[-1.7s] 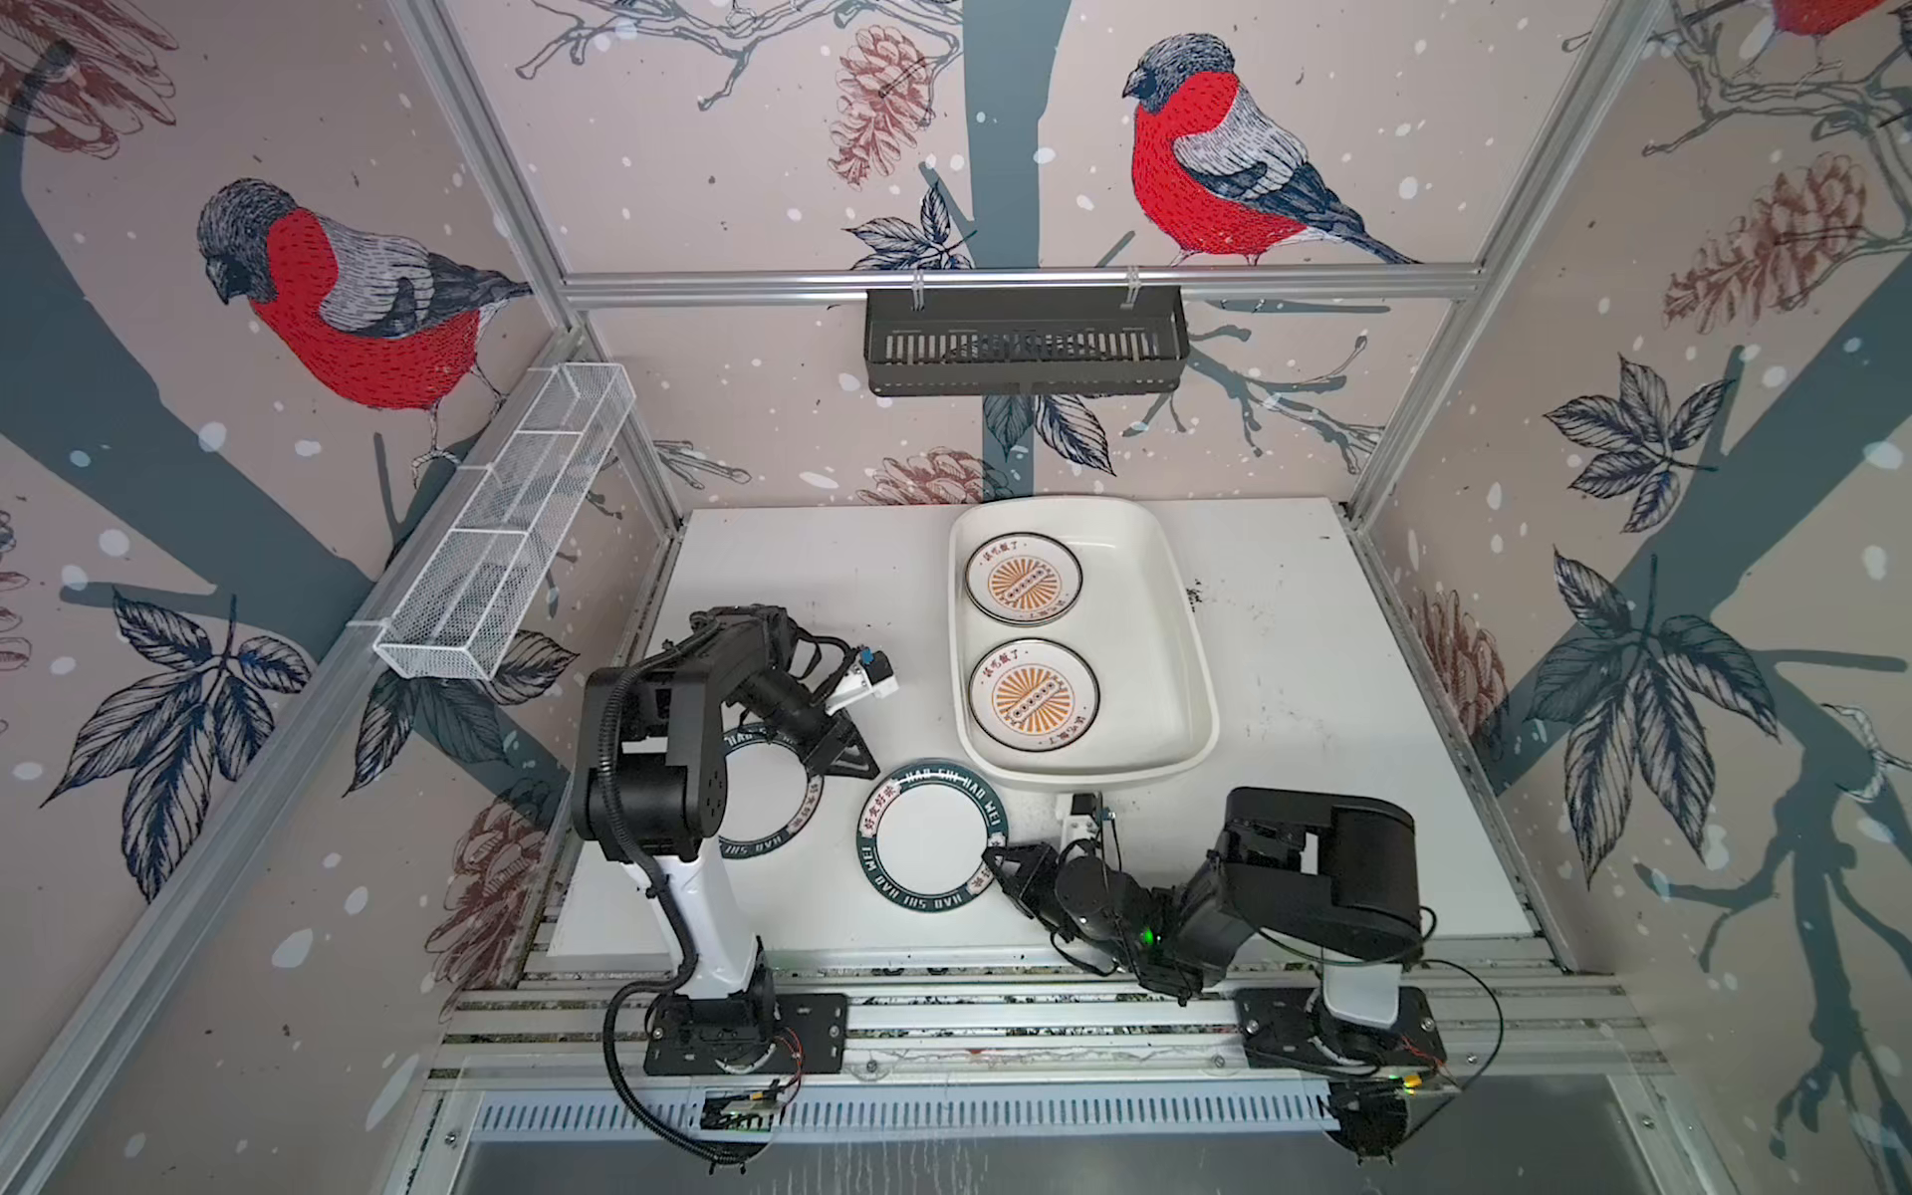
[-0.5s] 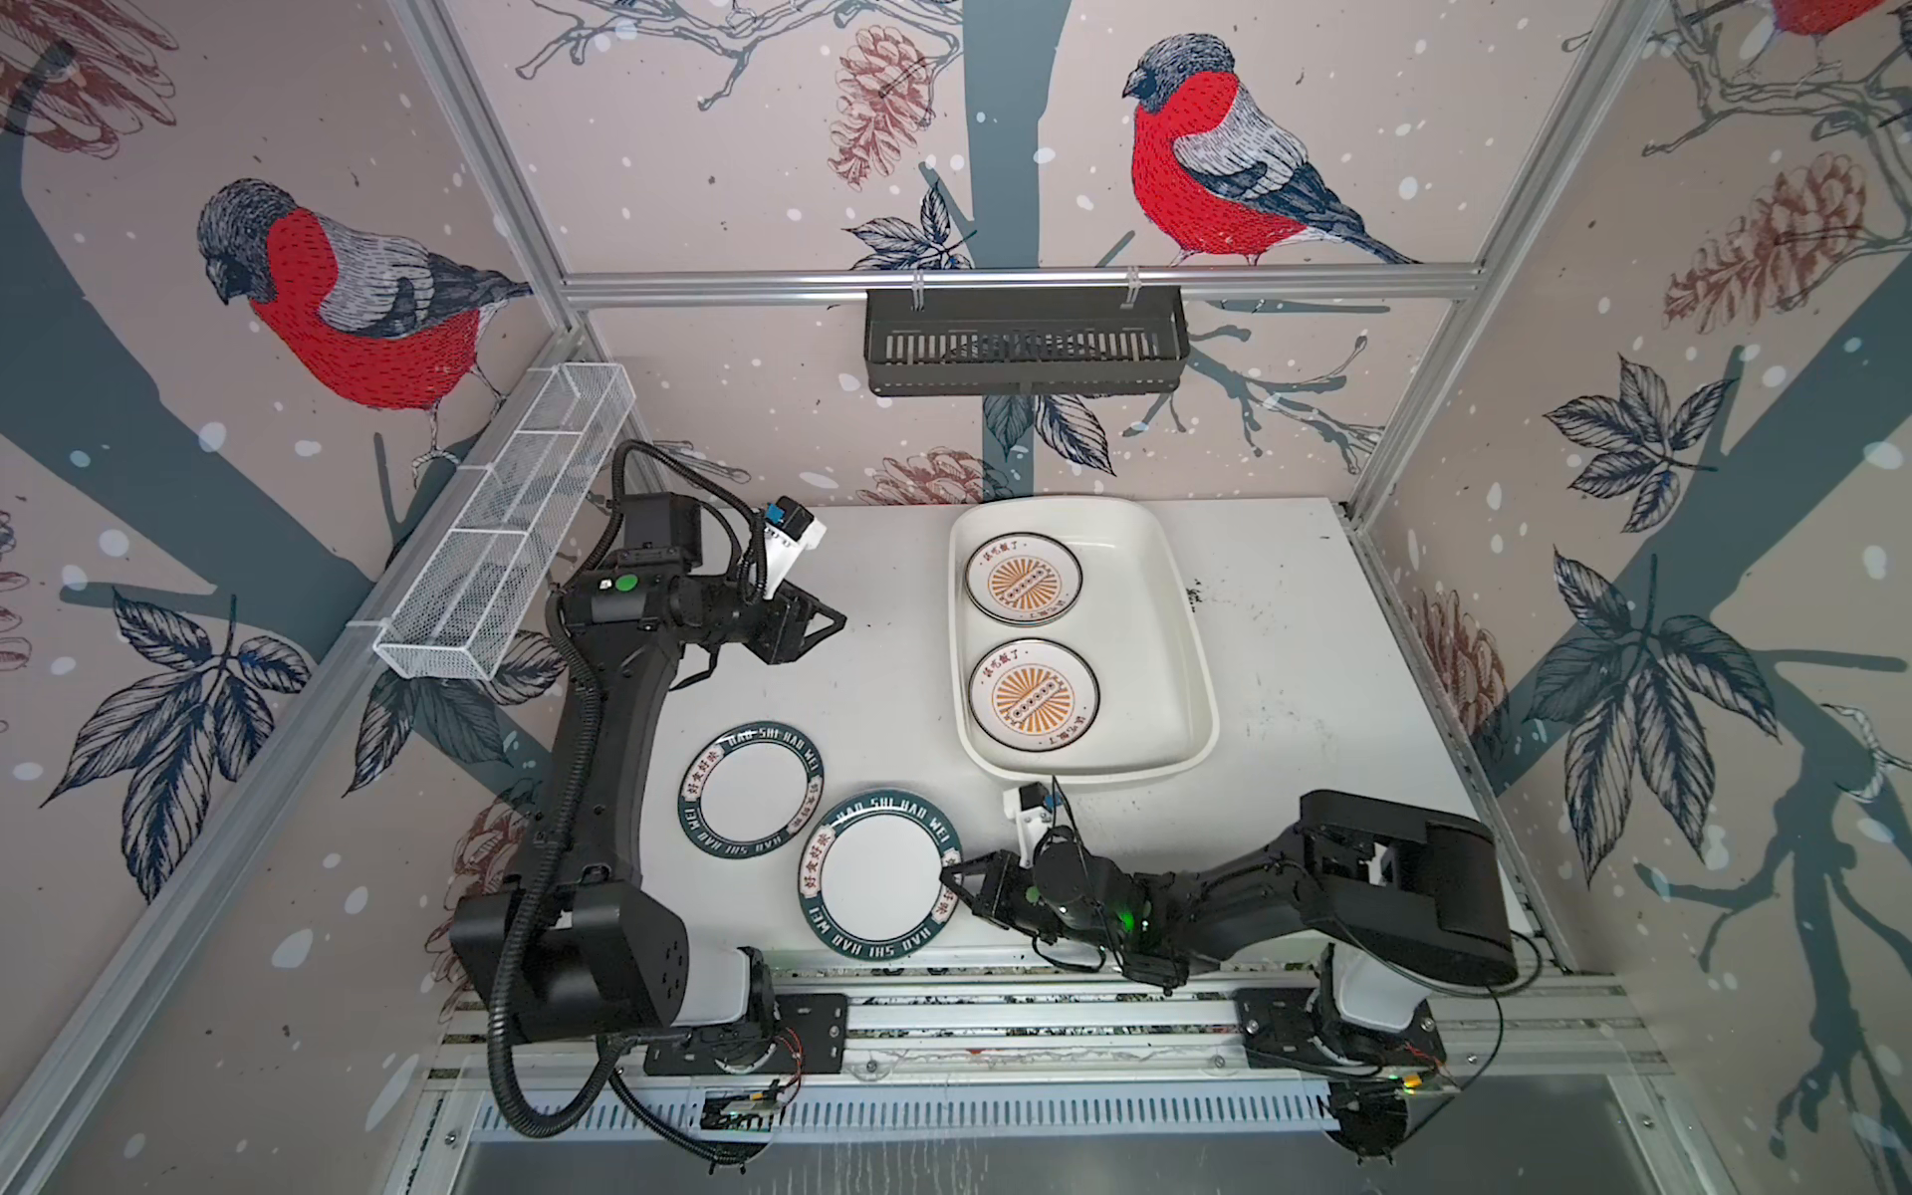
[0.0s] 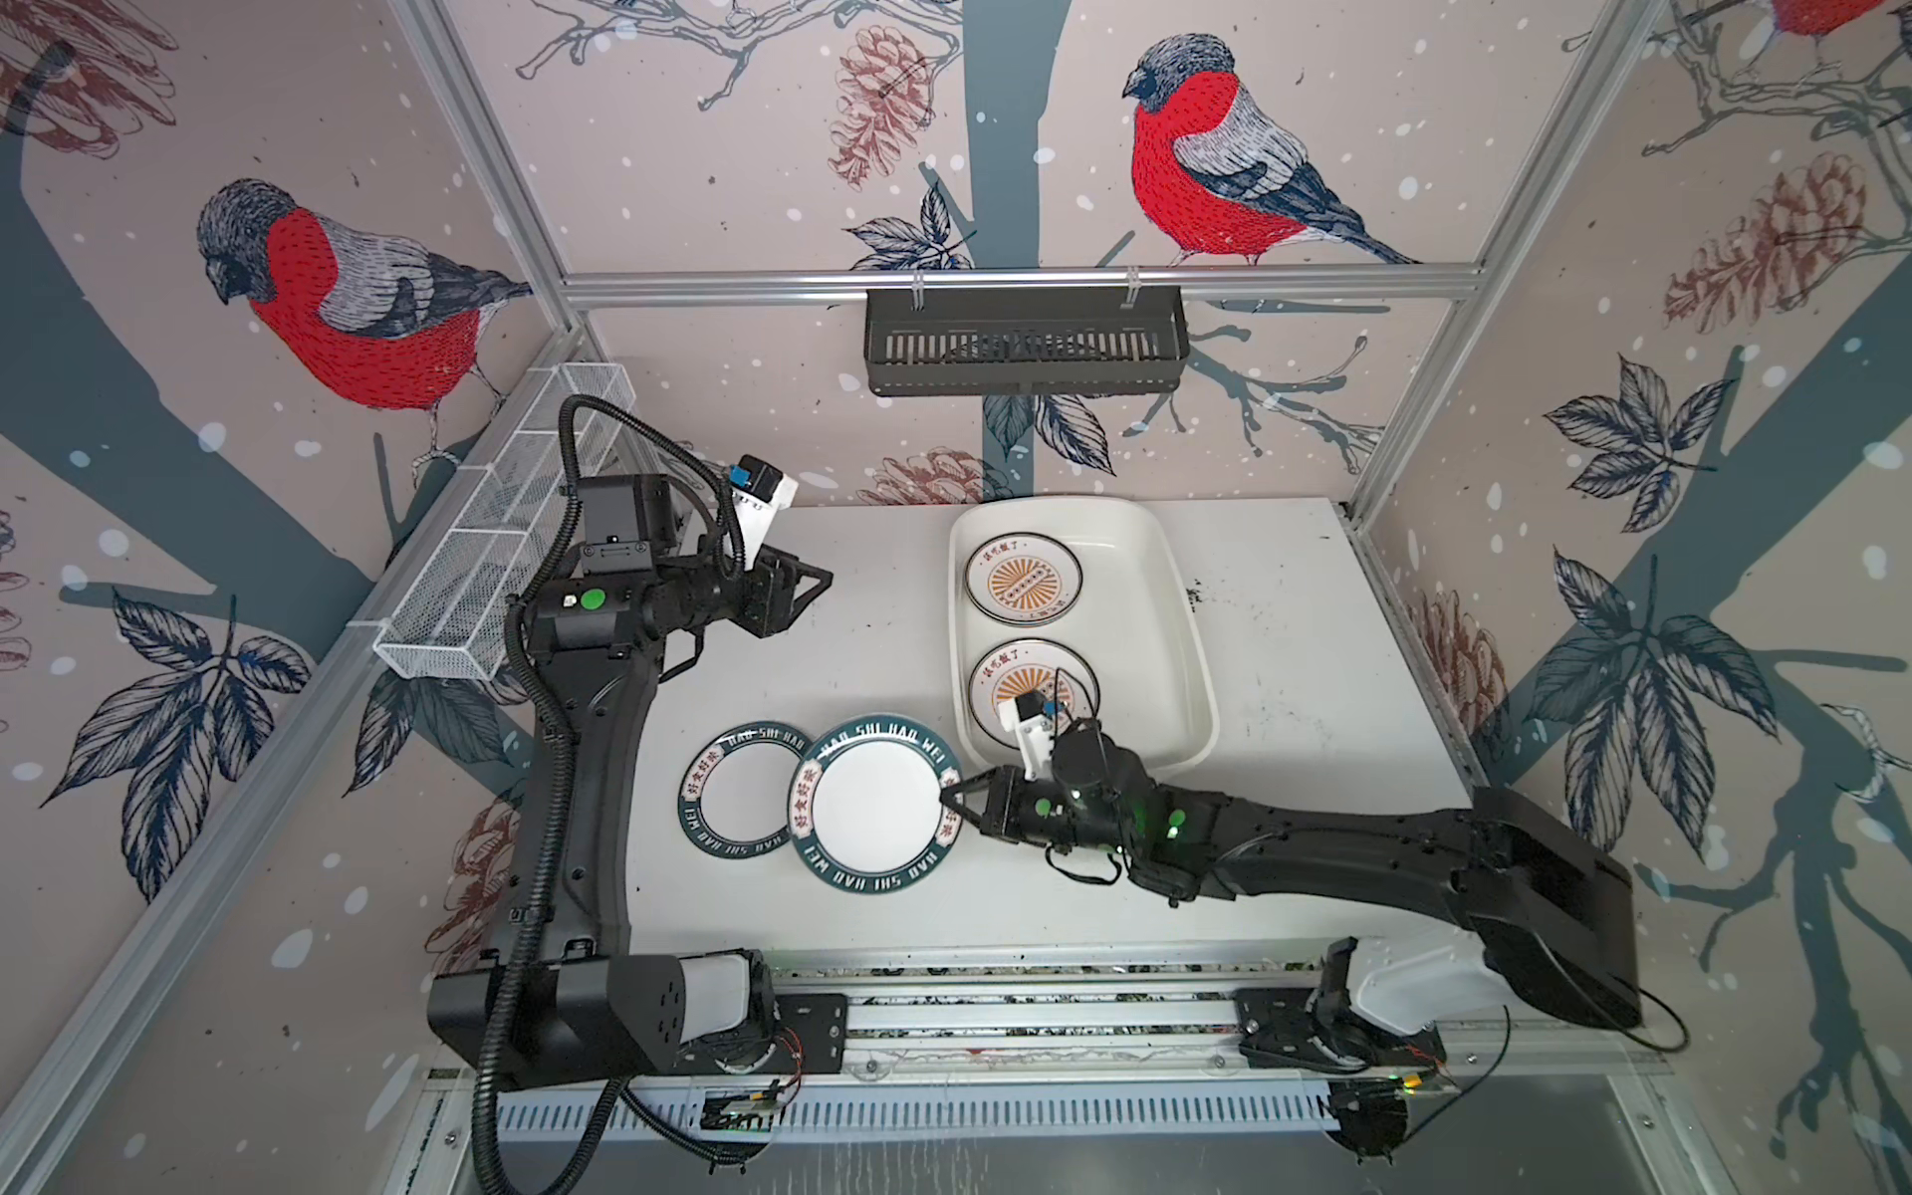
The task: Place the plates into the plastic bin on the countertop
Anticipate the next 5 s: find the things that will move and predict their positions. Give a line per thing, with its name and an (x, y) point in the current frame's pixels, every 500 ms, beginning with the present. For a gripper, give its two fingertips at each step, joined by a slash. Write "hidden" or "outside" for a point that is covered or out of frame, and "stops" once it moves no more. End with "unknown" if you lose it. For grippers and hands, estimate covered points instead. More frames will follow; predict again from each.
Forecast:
green-rimmed white plate: (875, 804) (1010, 677) (1049, 673) (1049, 685) (1047, 688) stops
robot's left gripper: (797, 561)/(828, 578) (800, 574)/(831, 589) (806, 592)/(836, 608) (808, 591)/(837, 606) (811, 591)/(840, 605) (814, 598)/(842, 613) (815, 605)/(843, 620) (780, 637)/(832, 672) (721, 755)/(768, 810) (667, 821)/(710, 876) (657, 848)/(695, 888)
robot's right gripper: (940, 791)/(941, 791) (1076, 655)/(1077, 656) (1104, 659)/(1106, 660) (1100, 669)/(1101, 670) (1099, 672)/(1102, 673) (1100, 676)/(1105, 679) (1103, 679)/(1110, 682) (1108, 660)/(1117, 664) (1129, 640)/(1138, 643) (1131, 651)/(1139, 653) (1131, 656)/(1136, 658)

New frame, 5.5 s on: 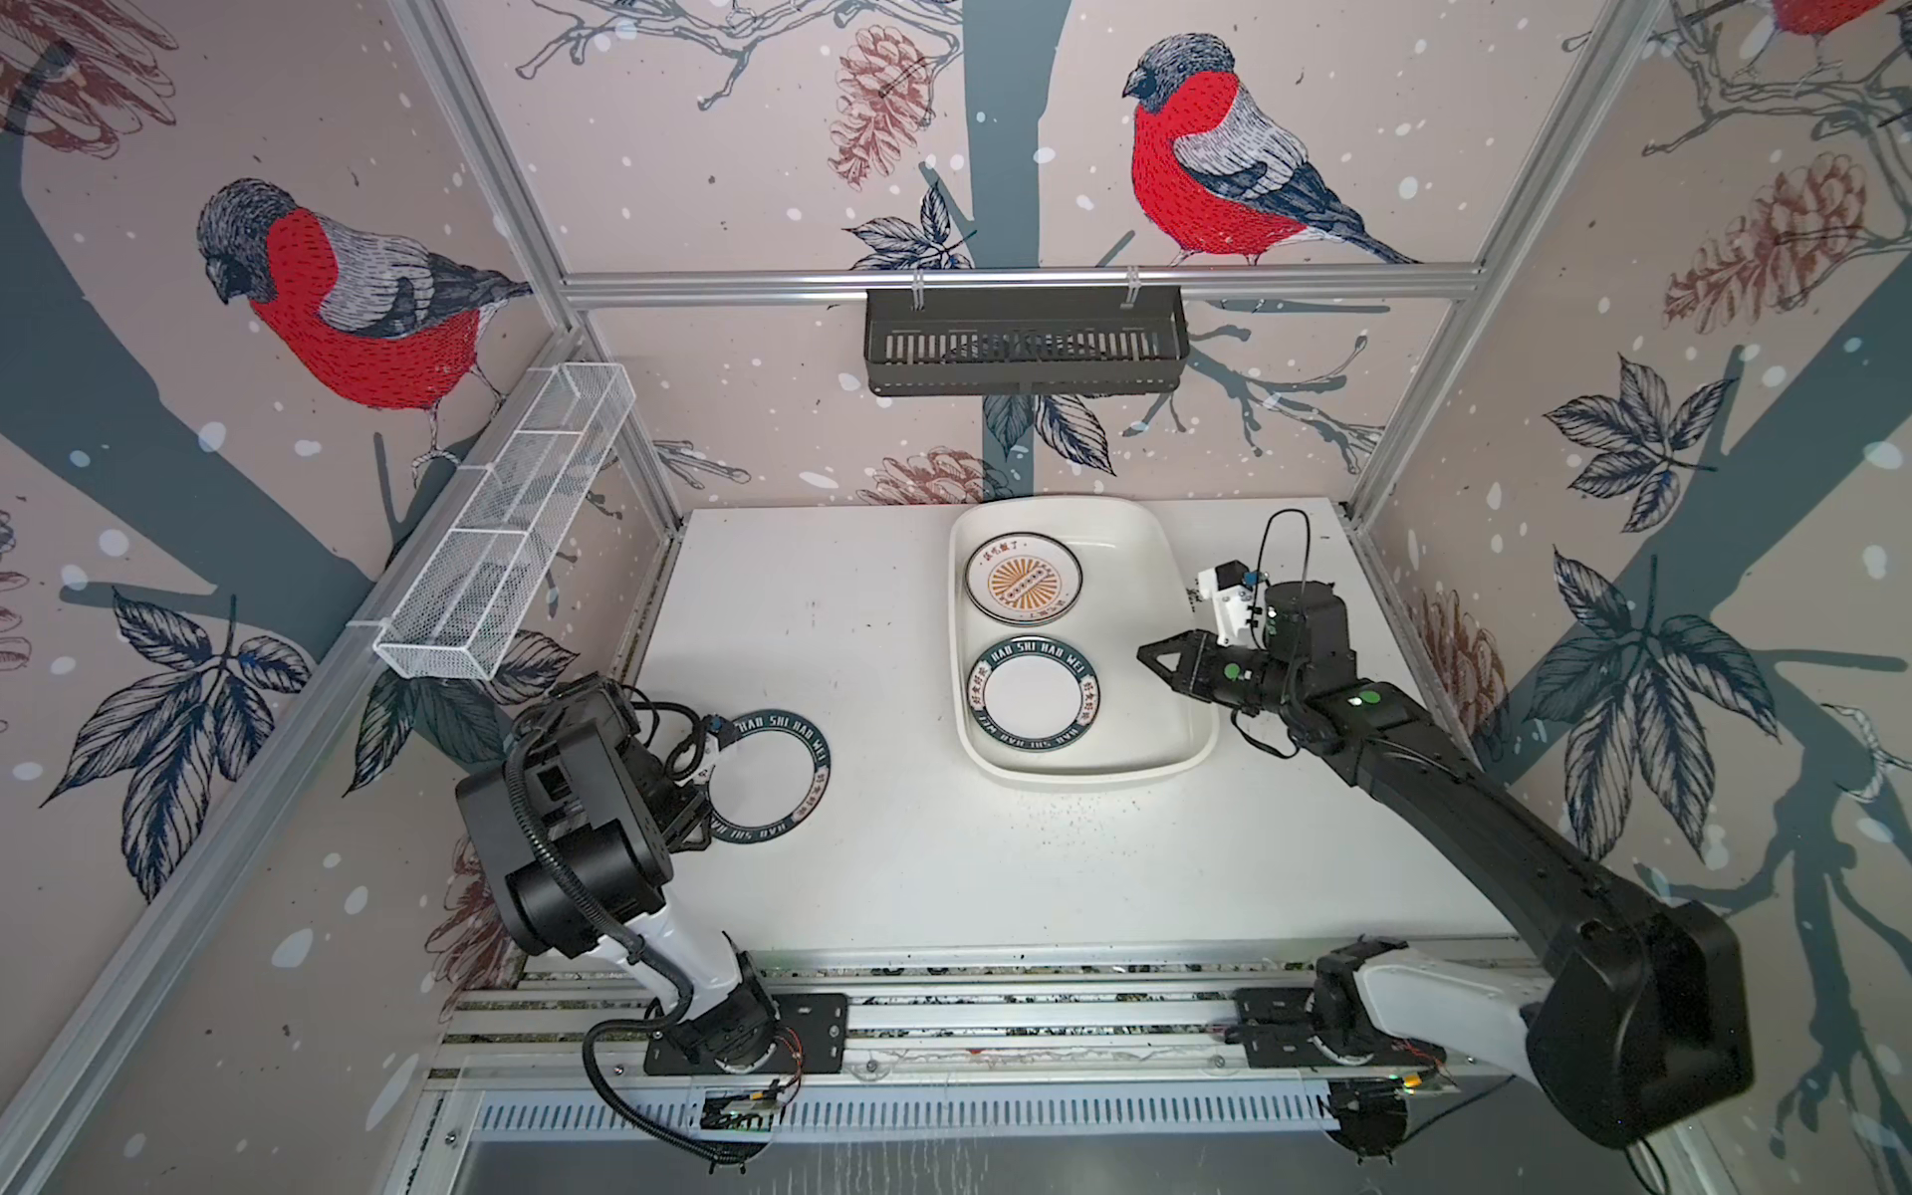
green-rimmed white plate: (759, 777) (777, 756) (827, 714) (840, 702) (845, 699) stops
robot's left gripper: (675, 824)/(706, 847) (711, 807)/(739, 828) (761, 757)/(787, 777) (774, 743)/(804, 768) (759, 674)/(803, 696) (776, 649)/(815, 658) (774, 672)/(809, 677) (781, 688)/(806, 692) (785, 690)/(803, 690) (798, 690)/(810, 688) (807, 689)/(811, 688)
robot's right gripper: (1136, 652)/(1141, 654) (1137, 658)/(1142, 660) (1143, 663)/(1148, 665) (1146, 666)/(1151, 669) (1141, 666)/(1146, 668) (1130, 674)/(1134, 677) (1123, 679)/(1128, 681) (1115, 681)/(1119, 683) stops

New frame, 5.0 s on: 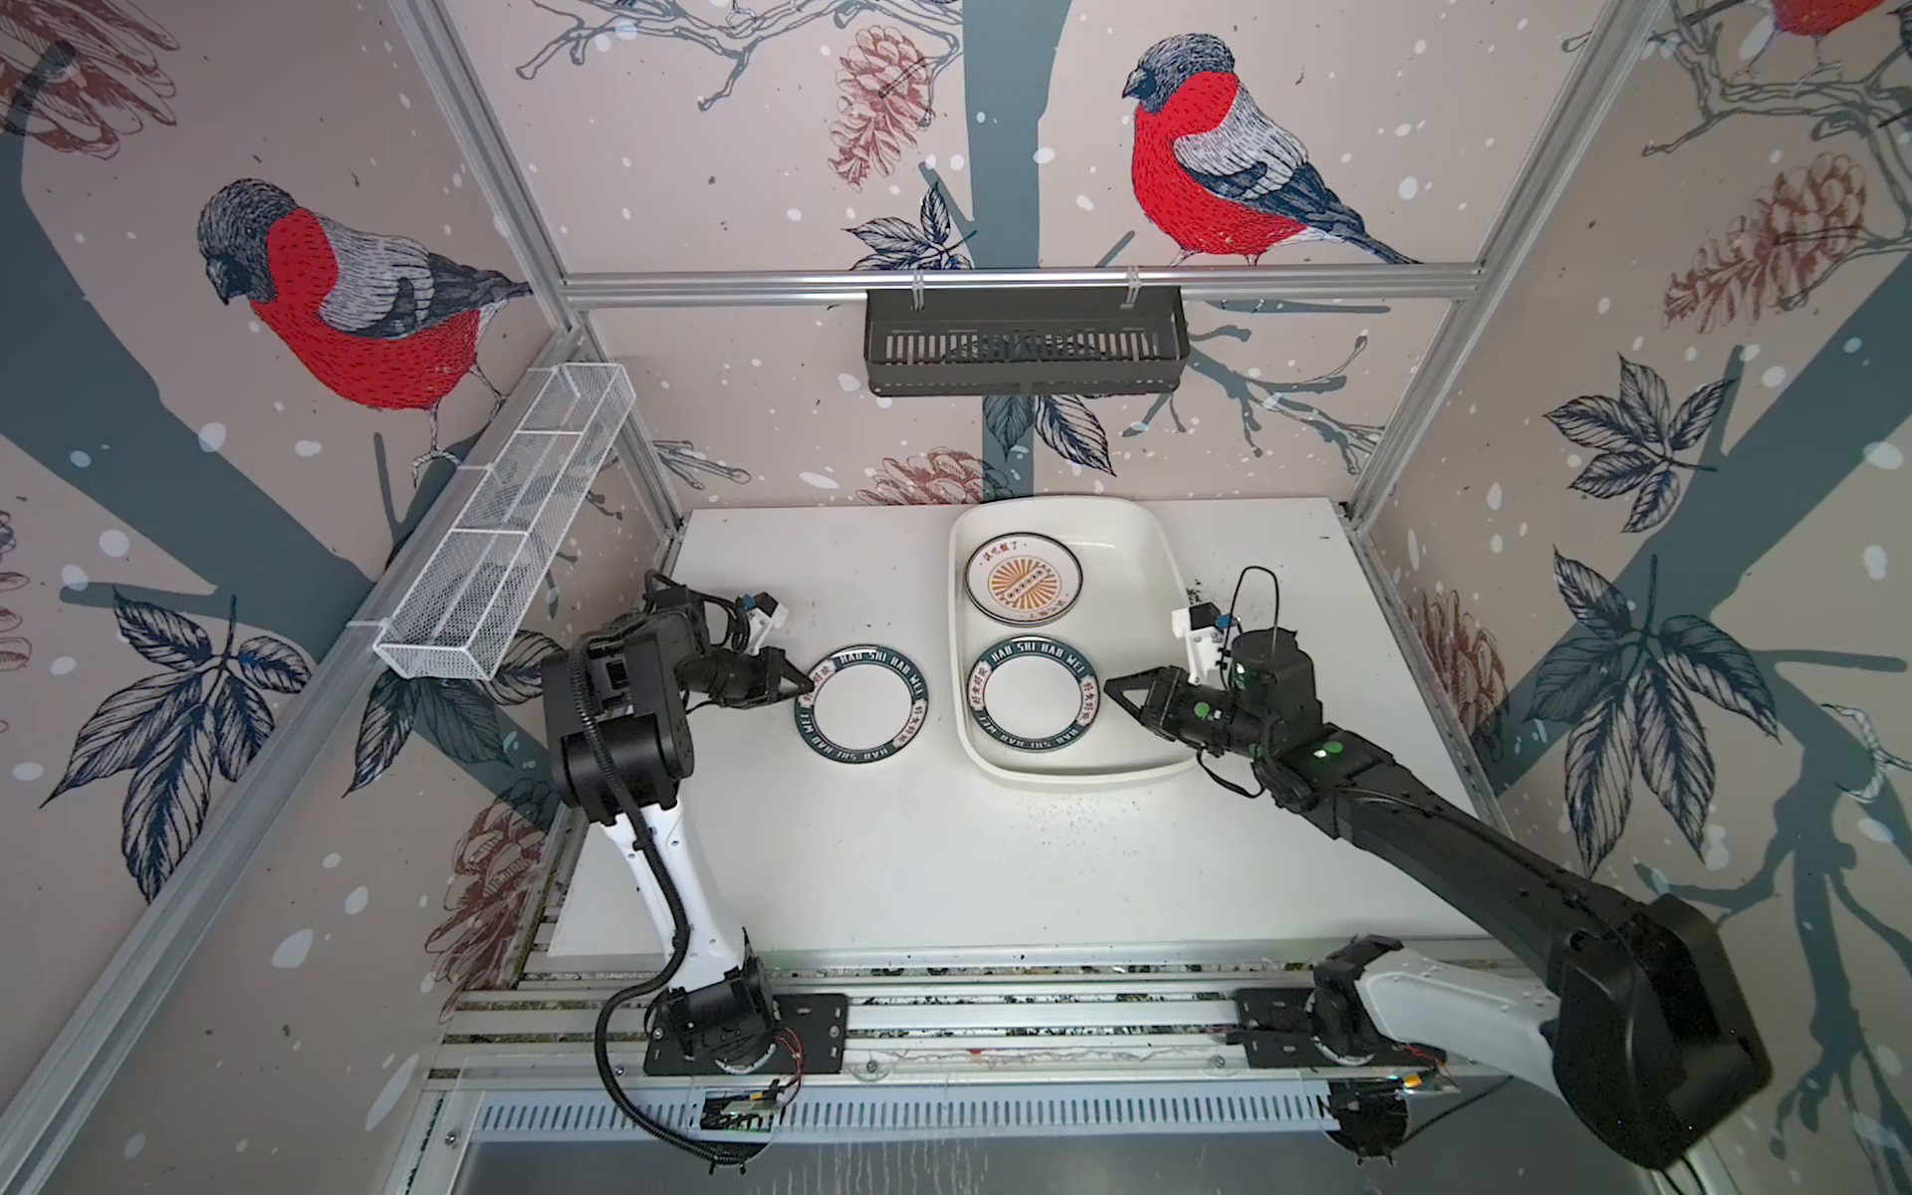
green-rimmed white plate: (860, 702) (854, 690) (850, 660) (853, 638) (877, 632) (908, 639) (926, 648) (929, 648) (984, 616) (1033, 588) (1053, 573)
robot's left gripper: (807, 689)/(811, 688) (801, 665)/(804, 665) (787, 632)/(790, 632) (783, 604)/(785, 604) (816, 597)/(819, 597) (847, 604)/(850, 605) (863, 611)/(865, 612) (859, 612)/(874, 615) (829, 597)/(868, 606) (790, 598)/(848, 618) (772, 604)/(835, 624)
robot's right gripper: (1103, 685)/(1107, 687) (1102, 683)/(1106, 686) (1096, 674)/(1101, 678) (1035, 666)/(1044, 670) (1004, 654)/(1013, 657) (984, 654)/(992, 656) (984, 651)/(986, 651) (989, 652)/(989, 652) (1024, 637)/(1024, 638) (1094, 599)/(1094, 600) (1112, 584)/(1113, 584)

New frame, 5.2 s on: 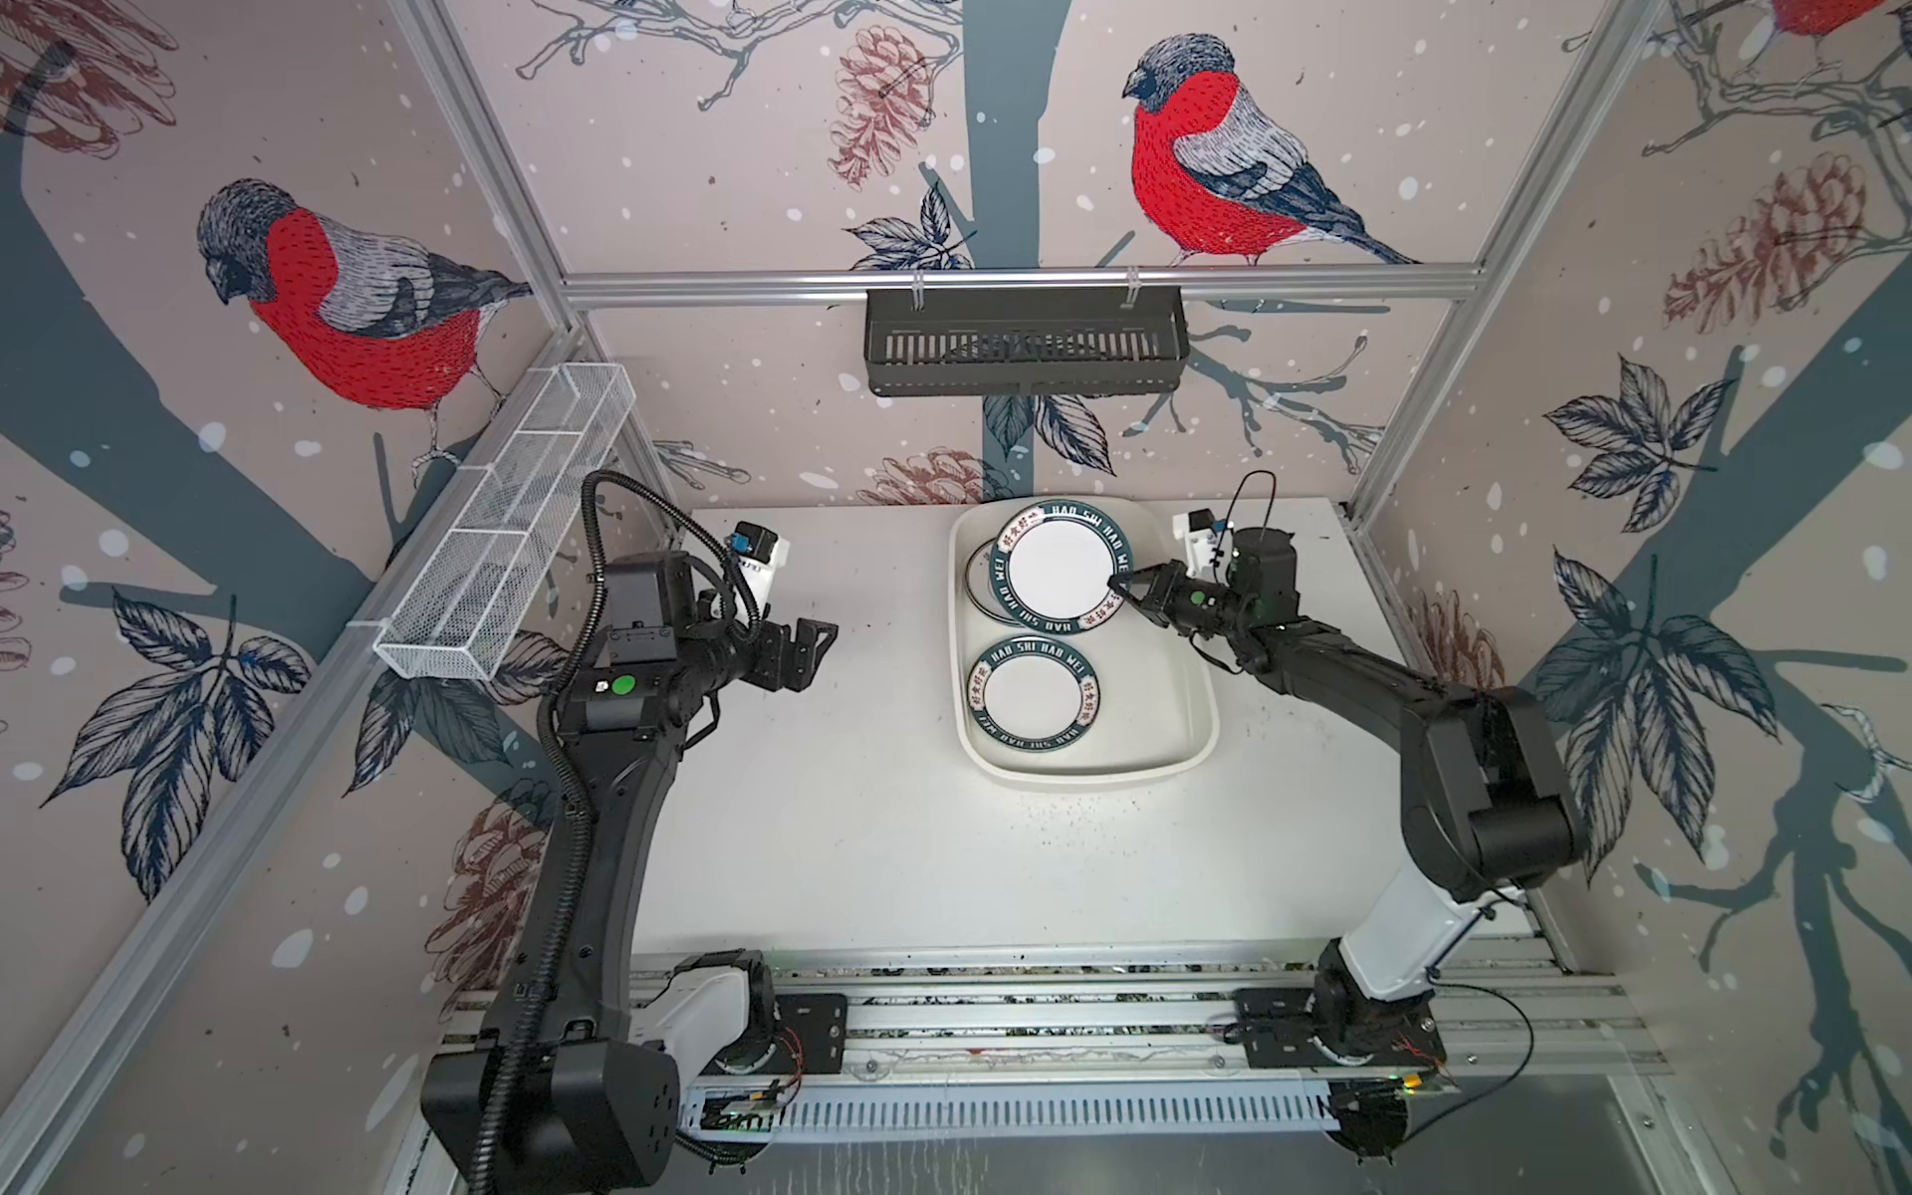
green-rimmed white plate: (1061, 568) (1048, 558) (1033, 565) (1030, 570) stops
robot's left gripper: (769, 608)/(833, 630) (773, 611)/(835, 633) (780, 617)/(840, 640) (786, 625)/(844, 648) (791, 635)/(848, 657) (794, 637)/(849, 658) (795, 634)/(850, 654) (794, 632)/(849, 653) (787, 629)/(848, 652) (762, 609)/(830, 611) (716, 659)/(790, 649)
robot's right gripper: (1112, 580)/(1113, 580) (1099, 564)/(1100, 565) (1079, 567)/(1080, 568) (1073, 570)/(1075, 572) (1066, 573)/(1070, 577) (1068, 582)/(1075, 588) (1075, 579)/(1084, 586) (1073, 567)/(1082, 575) (1092, 537)/(1103, 544) (1202, 633)/(1224, 644) (1268, 649)/(1333, 680)

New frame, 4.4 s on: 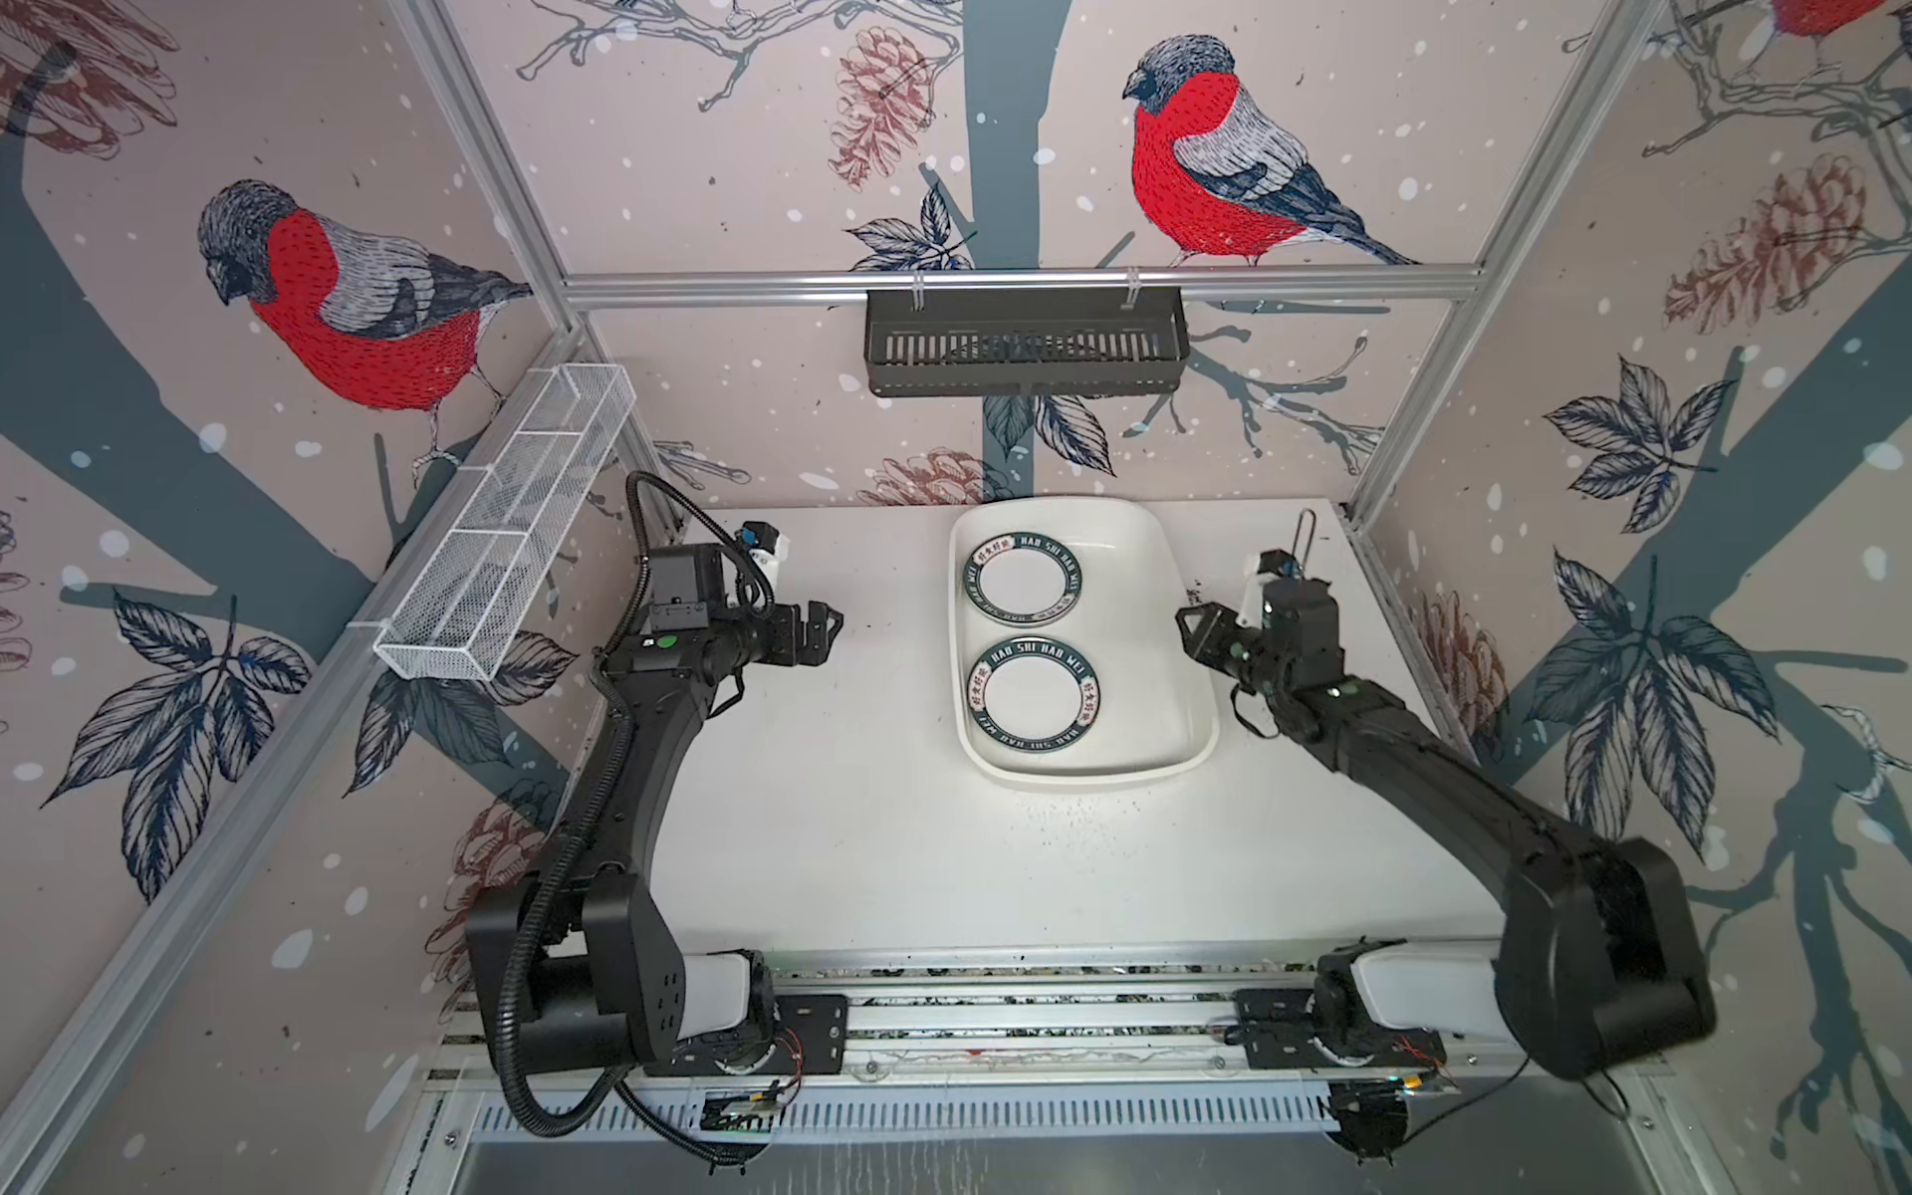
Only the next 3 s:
robot's left gripper: (772, 611)/(838, 618) (723, 652)/(797, 642) (703, 708)/(779, 697) (696, 700)/(775, 691) (738, 711)/(810, 710) (750, 661)/(821, 663) (747, 667)/(819, 667)
robot's right gripper: (1178, 609)/(1197, 619) (1262, 650)/(1323, 684) (1281, 668)/(1358, 691) (1273, 678)/(1351, 695) (1277, 691)/(1353, 706) (1269, 653)/(1342, 665) (1263, 656)/(1336, 666)

